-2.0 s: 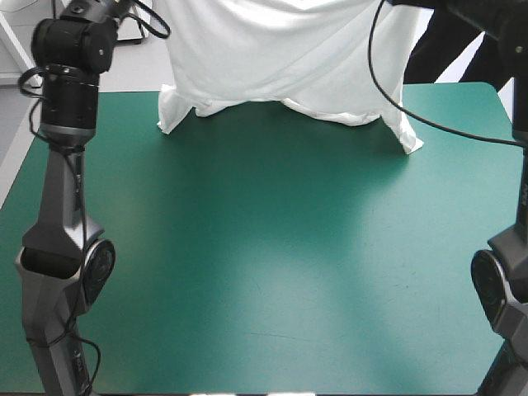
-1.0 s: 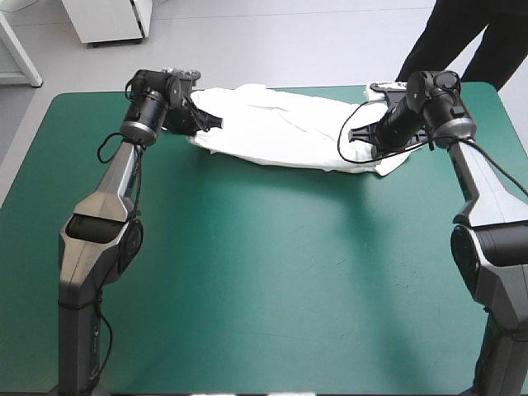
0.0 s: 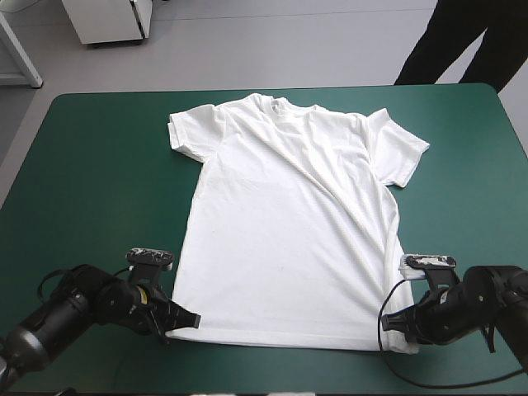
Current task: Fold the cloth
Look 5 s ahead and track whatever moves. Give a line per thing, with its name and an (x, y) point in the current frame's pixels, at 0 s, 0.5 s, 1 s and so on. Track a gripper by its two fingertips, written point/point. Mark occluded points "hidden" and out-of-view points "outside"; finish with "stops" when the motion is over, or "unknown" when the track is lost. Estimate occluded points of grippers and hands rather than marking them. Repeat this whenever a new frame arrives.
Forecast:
white t-shirt: (293, 222) (291, 235) (291, 235) (291, 235) (291, 235) (291, 235) (291, 235) (291, 235) (291, 235) (291, 235) (291, 229)
left gripper: (165, 335)/(168, 336) (154, 358)/(160, 360) (155, 297)/(169, 298) (157, 233)/(179, 234) (163, 193)/(188, 195) (178, 198)/(197, 200) (196, 202)/(200, 203) (197, 202)/(200, 203) (197, 202)/(200, 203) (197, 202)/(200, 203) (194, 186)/(197, 187)
right gripper: (408, 340)/(413, 340) (399, 358)/(419, 361) (403, 310)/(426, 313) (407, 260)/(433, 263) (409, 228)/(437, 230) (409, 227)/(437, 230) (409, 225)/(437, 228) (388, 204)/(412, 204) (387, 207)/(403, 207) (388, 213)/(396, 213) (389, 192)/(394, 192)

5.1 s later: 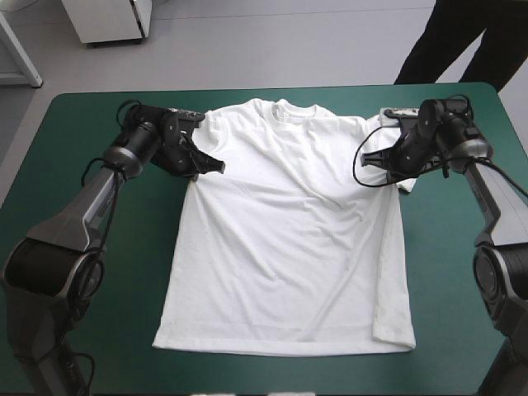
white t-shirt: (291, 227) (288, 180) (285, 134) (285, 95) (292, 135) (298, 166) (302, 196) (301, 216) stops
left gripper: (192, 180)/(196, 181) (164, 113)/(168, 114) (138, 47)/(142, 48) (163, 23)/(168, 24) (180, 98)/(184, 99) (183, 178)/(187, 179) (176, 250)/(179, 250) (160, 280)/(174, 282) (149, 272)/(174, 274) (149, 251)/(175, 253) (149, 237)/(177, 238)
right gripper: (389, 182)/(394, 182) (413, 132)/(417, 132) (435, 82)/(440, 83) (412, 61)/(416, 62) (396, 134)/(400, 134) (395, 209)/(399, 209) (402, 271)/(406, 271) (401, 293)/(414, 294) (403, 276)/(426, 278) (417, 243)/(441, 246) (427, 221)/(448, 225)

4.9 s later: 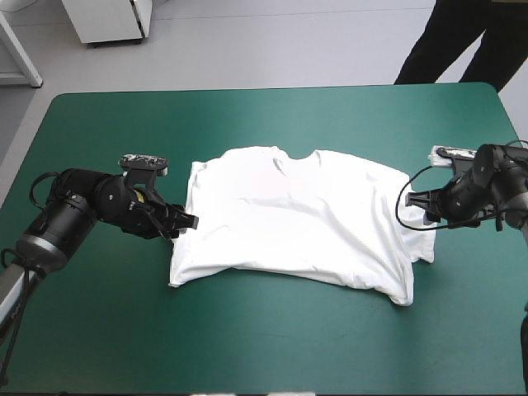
left gripper: (149, 237)/(177, 238) (149, 236)/(177, 238) (149, 236)/(177, 238) (151, 236)/(178, 237) (153, 236)/(180, 237) (152, 237)/(179, 238) (150, 246)/(175, 250) (160, 272)/(184, 277) (169, 278)/(189, 283) (181, 281)/(188, 283) (183, 281)/(187, 283)
right gripper: (427, 220)/(451, 224) (427, 223)/(442, 225) (427, 225)/(432, 226) (383, 197)/(387, 198) (349, 222)/(353, 222) (351, 209)/(370, 208) (371, 193)/(396, 195) (395, 191)/(424, 194) (400, 196)/(429, 200) (397, 256)/(424, 259) (395, 295)/(420, 298)

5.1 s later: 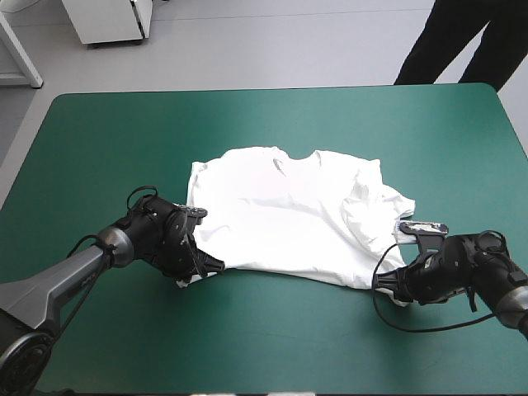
white t-shirt: (295, 217) (295, 217) (292, 208) (290, 182) (293, 174) stops
left gripper: (183, 281)/(187, 283) (183, 280)/(187, 281) (181, 248)/(185, 249) (178, 177)/(182, 178) (191, 161)/(195, 161) (199, 163)/(211, 165) (196, 145)/(217, 148) (240, 149)/(261, 153) (271, 172)/(289, 178) (277, 180)/(294, 186) (277, 181)/(295, 186)
right gripper: (395, 299)/(420, 303) (395, 298)/(407, 300) (395, 264)/(399, 265) (387, 189)/(392, 190) (383, 165)/(387, 166) (377, 162)/(390, 162) (373, 160)/(394, 160) (380, 154)/(402, 155) (384, 151)/(407, 153) (397, 159)/(417, 165) (397, 186)/(417, 196)

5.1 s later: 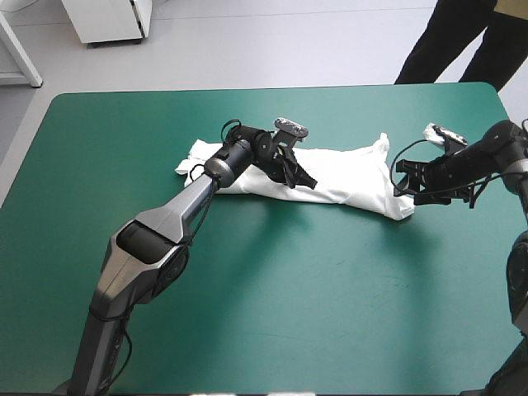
white t-shirt: (295, 175) (294, 174) (293, 174) (285, 170) (275, 161) (274, 159) (263, 162) (248, 168) (244, 174) stops
left gripper: (277, 181)/(295, 186) (277, 181)/(295, 186) (277, 181)/(295, 186) (277, 181)/(295, 186) (277, 179)/(294, 185) (235, 167)/(254, 173) (168, 234)/(191, 240) (155, 257)/(179, 262) (155, 262)/(179, 268) stops
right gripper: (396, 193)/(416, 204) (383, 201)/(399, 207) (374, 206)/(384, 208) (372, 180)/(376, 181) (354, 133)/(357, 135) (344, 121)/(347, 124) (291, 131)/(294, 134) (227, 151)/(230, 153) (205, 177)/(209, 180) (202, 178)/(217, 181) (222, 160)/(239, 162)

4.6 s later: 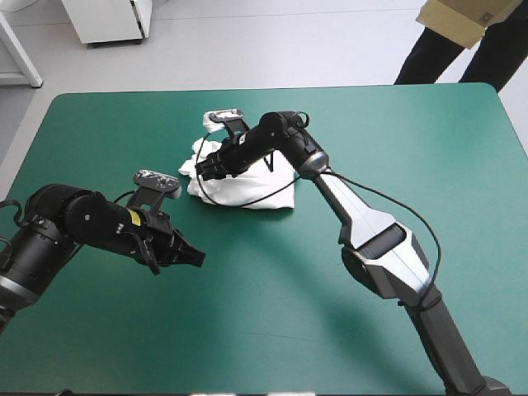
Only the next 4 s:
white t-shirt: (243, 175) (243, 175) (243, 175) (243, 175) (243, 175) (244, 175) (296, 180) (414, 192) (470, 200)
right gripper: (202, 177)/(219, 180) (226, 156)/(244, 158) (277, 147)/(296, 148) (285, 182)/(304, 183) (282, 188)/(299, 190) (282, 192)/(295, 195) (338, 201)/(344, 202) (457, 219)/(463, 220) (514, 228)/(520, 229)

